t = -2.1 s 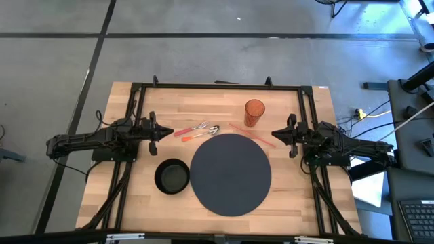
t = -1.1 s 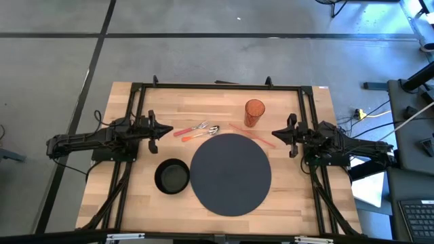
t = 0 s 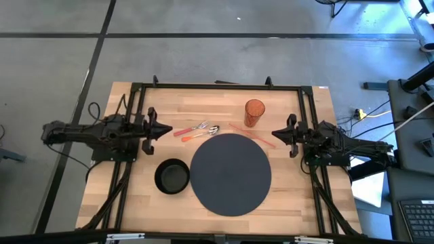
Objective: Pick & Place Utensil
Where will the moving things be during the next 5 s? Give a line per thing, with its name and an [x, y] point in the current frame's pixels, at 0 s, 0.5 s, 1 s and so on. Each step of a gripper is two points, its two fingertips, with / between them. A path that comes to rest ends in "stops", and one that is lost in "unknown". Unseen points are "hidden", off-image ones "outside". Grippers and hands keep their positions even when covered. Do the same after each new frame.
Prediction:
robot's left gripper: [173, 128]/[173, 128] [188, 140]/[188, 140] [184, 155]/[185, 155] [176, 169]/[176, 169] [168, 176]/[169, 183] [174, 185]/[175, 195] [175, 186]/[177, 196] [176, 188]/[177, 197] [178, 185]/[179, 195] [178, 189]/[178, 191] [177, 190]/[177, 190]

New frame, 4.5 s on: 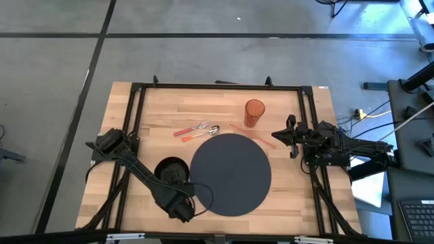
black bowl: [172, 174] [174, 168] [176, 163] [182, 159] [200, 162] [218, 165] [232, 169] [231, 173] stops
robot's left gripper: [178, 189]/[178, 191] [177, 190]/[177, 190] [175, 185]/[175, 185] [177, 177]/[177, 178] [195, 173]/[195, 173] [222, 179]/[222, 179] [223, 185]/[223, 185] [222, 189]/[222, 189] [221, 187]/[221, 187] [223, 187]/[222, 188] [224, 189]/[222, 192]

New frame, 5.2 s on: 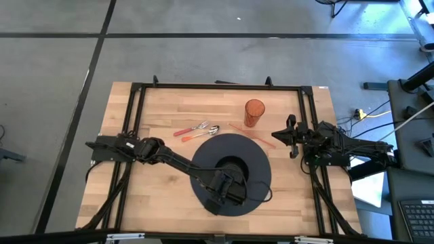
robot's left gripper: [227, 189]/[224, 194] [215, 186]/[212, 191] [210, 169]/[210, 169] [187, 117]/[187, 118] [177, 111]/[177, 111] [176, 119]/[176, 119] [167, 116]/[167, 116] [168, 126]/[168, 126] [169, 123]/[169, 123] [165, 116]/[165, 116] [164, 114]/[164, 115]

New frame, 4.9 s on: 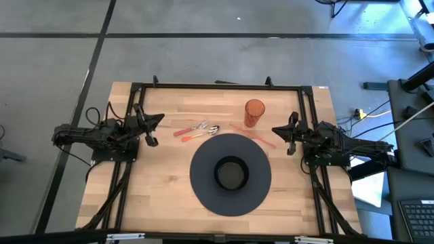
robot's right gripper: [272, 130]/[272, 129] [272, 133]/[272, 132] [272, 133]/[272, 132] [272, 133]/[272, 132] [272, 132]/[272, 131] [275, 121]/[275, 121] [265, 111]/[265, 111] [269, 88]/[269, 88] [262, 100]/[263, 96] [259, 113]/[260, 102] [254, 119]/[254, 108]

